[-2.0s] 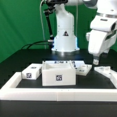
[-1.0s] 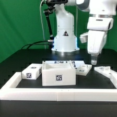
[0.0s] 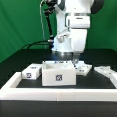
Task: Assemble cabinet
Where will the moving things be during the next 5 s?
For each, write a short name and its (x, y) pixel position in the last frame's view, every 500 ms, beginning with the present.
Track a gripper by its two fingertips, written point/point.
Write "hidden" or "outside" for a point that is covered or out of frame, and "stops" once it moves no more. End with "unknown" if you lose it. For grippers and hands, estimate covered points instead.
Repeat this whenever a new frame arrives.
white open cabinet body: (59, 74) (59, 74) (59, 74) (59, 74) (59, 74) (59, 74) (59, 74) (60, 74) (63, 76) (79, 77) (79, 78)
white cabinet door with handle: (83, 70) (83, 70) (83, 70) (83, 70) (83, 70) (83, 70) (83, 70) (83, 70) (85, 70) (91, 69) (91, 69)
gripper: (76, 62)/(74, 57) (69, 64)/(68, 58) (64, 63)/(62, 57) (64, 65)/(62, 58) (64, 67)/(62, 60) (64, 69)/(62, 62) (63, 66)/(63, 65) (63, 66)/(63, 65) (68, 67)/(68, 66) (82, 68)/(82, 68) (82, 69)/(82, 69)

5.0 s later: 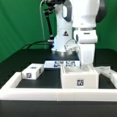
white open cabinet body: (79, 78) (87, 80) (96, 81) (100, 82) stops
gripper: (82, 69)/(82, 69) (95, 71)/(95, 70) (103, 72)/(103, 72) (104, 73)/(104, 73) (104, 74)/(102, 70) (100, 63)/(96, 58) (100, 61)/(96, 56) (106, 64)/(99, 59) (111, 64)/(102, 59) (113, 67)/(102, 62) (110, 71)/(100, 65)

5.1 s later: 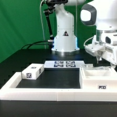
white cabinet door with handle: (107, 72) (106, 71) (105, 71) (104, 66) (102, 62) (101, 61) (100, 62) (101, 63) (101, 64) (102, 65) (103, 67)
gripper: (111, 71)/(101, 65) (108, 71)/(102, 67) (105, 69)/(104, 69) (105, 67)/(104, 66) (101, 58)/(101, 57) (98, 60)/(98, 59) (99, 60)/(98, 59) (99, 60)/(99, 60) (100, 61)/(100, 61) (101, 62)/(101, 62) (102, 63)/(101, 63)

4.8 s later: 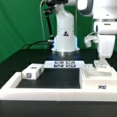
white cabinet door with handle: (103, 66) (103, 68) (104, 70) (105, 71) (106, 72) (106, 73) stops
gripper: (102, 63)/(101, 63) (102, 64)/(102, 64) (103, 67)/(103, 66) (104, 69)/(104, 69) (106, 72)/(105, 71) (106, 72)/(105, 71) (107, 74)/(104, 68) (107, 68)/(102, 62) (104, 61)/(101, 56) (95, 58)/(91, 53) (95, 58)/(88, 54)

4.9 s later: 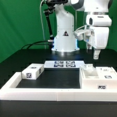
white cabinet door with handle: (90, 69) (90, 69) (90, 69) (90, 69) (90, 69) (90, 69) (88, 66) (87, 64) (85, 63) (85, 61) (85, 61)
gripper: (95, 58)/(89, 54) (95, 60)/(86, 56) (95, 62)/(86, 58) (93, 68)/(85, 62) (92, 69)/(86, 64) (89, 68)/(88, 67) (89, 68)/(89, 67) (86, 62)/(85, 61) (84, 61)/(84, 61) (85, 59)/(85, 58) (85, 59)/(84, 59)

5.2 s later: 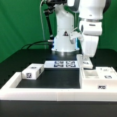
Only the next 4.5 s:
white cabinet door with handle: (84, 61) (86, 61) (87, 62) (85, 63) (86, 64) stops
gripper: (84, 59)/(84, 59) (85, 59)/(85, 59) (87, 60)/(86, 60) (85, 61)/(84, 61) (86, 62)/(86, 61) stops

